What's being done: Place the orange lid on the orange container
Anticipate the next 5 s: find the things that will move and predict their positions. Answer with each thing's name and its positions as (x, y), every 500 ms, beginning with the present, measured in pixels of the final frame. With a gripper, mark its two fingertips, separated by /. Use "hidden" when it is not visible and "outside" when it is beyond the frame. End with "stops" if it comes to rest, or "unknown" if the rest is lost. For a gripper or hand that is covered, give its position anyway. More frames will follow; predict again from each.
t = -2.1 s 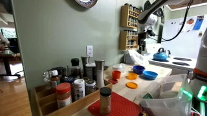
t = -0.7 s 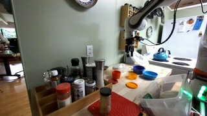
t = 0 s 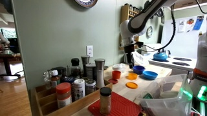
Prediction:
orange lid: (132, 85) (132, 85) (132, 85) (132, 85) (132, 85) (132, 85) (131, 85) (131, 85) (131, 84) (131, 77) (132, 72)
gripper: (133, 66)/(131, 68) (133, 67)/(132, 69) (131, 75)/(132, 78) (129, 82)/(131, 86) (130, 82)/(132, 86) (131, 82)/(132, 87) (130, 82)/(132, 88) (130, 82)/(131, 87) (130, 81)/(131, 85) (130, 74)/(130, 78) (132, 70)/(132, 74)

